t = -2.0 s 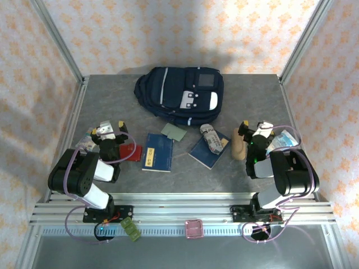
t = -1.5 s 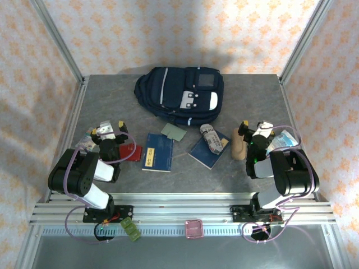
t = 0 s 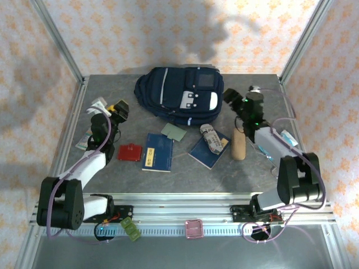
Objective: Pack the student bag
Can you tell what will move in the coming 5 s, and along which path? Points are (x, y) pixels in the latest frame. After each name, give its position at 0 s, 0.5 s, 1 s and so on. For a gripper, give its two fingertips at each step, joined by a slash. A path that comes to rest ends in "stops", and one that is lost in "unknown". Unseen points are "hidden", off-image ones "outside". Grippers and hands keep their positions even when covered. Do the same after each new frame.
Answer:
left gripper: (111, 107)/(124, 101) (144, 120)/(153, 113) (156, 111)/(162, 104) (157, 111)/(160, 109) (159, 109)/(161, 107) (161, 100)/(163, 98) (160, 98)/(161, 96) (158, 95)/(160, 93) (155, 91)/(159, 87) (161, 98)/(168, 95) (172, 112)/(184, 113)
right gripper: (225, 92)/(236, 101) (213, 108)/(217, 114) (225, 105)/(226, 110) (224, 103)/(224, 106) (217, 101)/(220, 106) (209, 102)/(216, 110) (209, 107)/(214, 113) (209, 112)/(213, 116) (212, 96)/(214, 99) (213, 89)/(214, 91) (213, 89)/(214, 92)

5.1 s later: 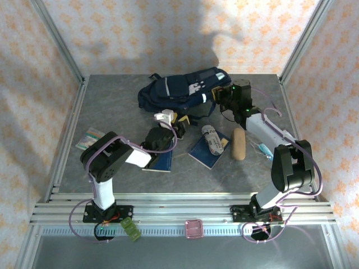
navy backpack: (183, 91) (182, 91) (182, 91) (186, 94) (190, 96) (186, 92) (186, 92) (185, 92) (185, 93) (184, 95) (186, 98)
left gripper: (174, 114)/(187, 117) (177, 109)/(185, 109) (175, 108)/(178, 108) (159, 114)/(161, 114) (165, 120)/(170, 121) (165, 121)/(177, 123) (168, 117)/(179, 121) (172, 114)/(178, 115) (166, 116)/(169, 116) (157, 118)/(159, 118) (163, 122)/(167, 122)
right gripper: (213, 90)/(214, 92) (211, 90)/(213, 92) (212, 91)/(213, 93) (218, 99)/(219, 101) (221, 100)/(223, 102) (216, 86)/(218, 89) (216, 86)/(217, 89) (215, 87)/(216, 89) (215, 89)/(216, 91) (216, 94)/(217, 97) (217, 103)/(219, 108)

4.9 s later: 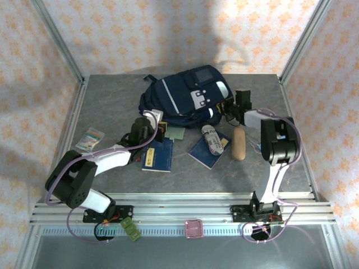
left gripper: (164, 123)/(167, 123) (159, 119)/(167, 120) (151, 116)/(164, 114) (148, 115)/(162, 113) (149, 116)/(161, 116) (153, 117)/(166, 118) (160, 113)/(170, 113) (167, 113)/(172, 113) (165, 114)/(168, 115) (157, 116)/(159, 116) (151, 119)/(153, 119)
right gripper: (217, 104)/(218, 106) (215, 99)/(222, 114) (200, 106)/(207, 121) (185, 118)/(191, 132) (185, 117)/(187, 122) (188, 106)/(190, 109) stops

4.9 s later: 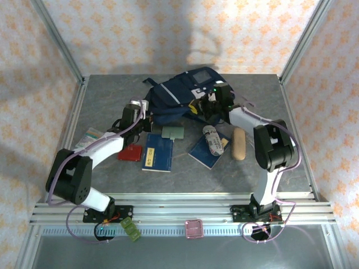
navy backpack: (187, 96) (185, 98) (183, 99) (182, 100) (179, 100) (181, 101) (177, 102) (171, 104) (177, 106) stops
pale green wallet: (173, 133) (174, 133) (175, 133) (176, 133) (176, 133) (176, 133) (178, 135) (181, 137) hidden hidden hidden
left gripper: (150, 118)/(153, 118) (153, 122)/(155, 122) (148, 123)/(150, 123) (134, 113)/(136, 113) (134, 119)/(139, 119) (146, 109)/(149, 104) (144, 105)/(147, 100) (138, 107)/(141, 105) (149, 113)/(152, 111) (154, 116)/(156, 115) (152, 117)/(154, 116)
right gripper: (190, 105)/(191, 108) (191, 107)/(193, 109) (193, 109)/(195, 112) (195, 110)/(196, 112) (191, 104)/(192, 106) (193, 110)/(194, 112) (193, 110)/(195, 112) (194, 107)/(196, 110) (200, 102)/(206, 112) (196, 112)/(204, 125) (187, 127)/(194, 140)

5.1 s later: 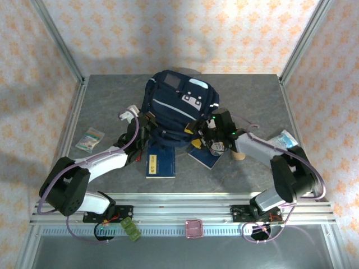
navy backpack: (178, 108) (167, 102) (167, 106) (167, 106) (167, 106) (167, 105) (168, 105) (171, 106) (171, 106) (172, 106) (175, 103)
left gripper: (151, 118)/(154, 116) (149, 116)/(151, 114) (147, 115)/(158, 111) (161, 123)/(171, 122) (170, 126)/(177, 126) (169, 125)/(172, 126) (163, 119)/(165, 120) (159, 124)/(163, 125) (169, 127)/(174, 130) (169, 129)/(172, 130) (152, 123)/(154, 124)
right gripper: (185, 129)/(193, 142) (180, 124)/(184, 129) (184, 111)/(186, 114) (184, 106)/(186, 108) (183, 104)/(185, 106) (181, 102)/(183, 104) (184, 106)/(185, 108) (187, 109)/(188, 111) stops

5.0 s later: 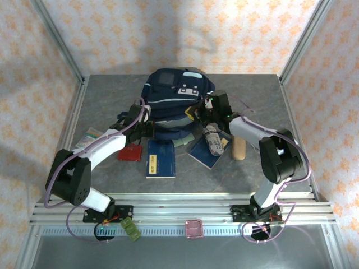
navy backpack: (175, 103) (172, 103) (168, 104) (168, 103) (168, 103) (167, 103) (165, 104) stops
left gripper: (152, 123)/(154, 124) (171, 131)/(173, 131) (178, 133)/(180, 133) (177, 133)/(179, 134) (162, 131)/(164, 132) (151, 126)/(153, 126) (138, 120)/(140, 121) (133, 125)/(136, 125) (141, 146)/(144, 144) (149, 166)/(151, 163) (153, 169)/(154, 164)
right gripper: (186, 111)/(187, 113) (188, 92)/(190, 95) (186, 115)/(195, 127) (184, 122)/(188, 127) (187, 121)/(189, 123) (187, 117)/(189, 119) (188, 109)/(190, 112) (186, 112)/(190, 116) (177, 134)/(184, 139) (168, 156)/(179, 162) (165, 161)/(174, 164)

